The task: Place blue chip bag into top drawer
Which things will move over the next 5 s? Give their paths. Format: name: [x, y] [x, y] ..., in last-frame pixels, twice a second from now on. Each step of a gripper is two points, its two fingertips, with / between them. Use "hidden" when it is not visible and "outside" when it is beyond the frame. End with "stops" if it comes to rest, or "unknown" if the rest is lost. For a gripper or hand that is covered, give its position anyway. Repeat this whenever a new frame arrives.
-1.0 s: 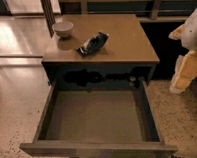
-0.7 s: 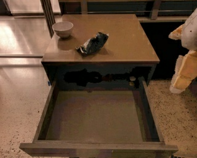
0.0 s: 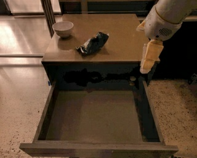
blue chip bag: [93, 44] [93, 44] [93, 44] [93, 44] [93, 44] [93, 45] [92, 46] [91, 46] [90, 45] [90, 51] [87, 64]
robot gripper: [137, 30]/[144, 72] [122, 29]/[129, 65] [118, 25]/[125, 61] [105, 21]/[114, 55] [94, 24]/[104, 55] [94, 30]/[102, 50] [95, 35]/[100, 46] [95, 38]/[98, 43] [94, 37]/[97, 43] [95, 40]/[98, 47] [95, 52]/[98, 60]

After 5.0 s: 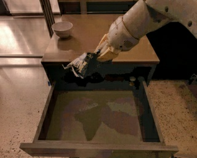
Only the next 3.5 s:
blue chip bag: [87, 64] [86, 86] [87, 91] [91, 104] [96, 117] [99, 126] stops
robot gripper: [95, 52]/[98, 60] [95, 74]/[98, 80] [95, 79]/[98, 85] [100, 94]/[103, 100] [105, 109]/[107, 115] [109, 119]/[110, 126] [108, 119]/[110, 129] [108, 119]/[109, 132]

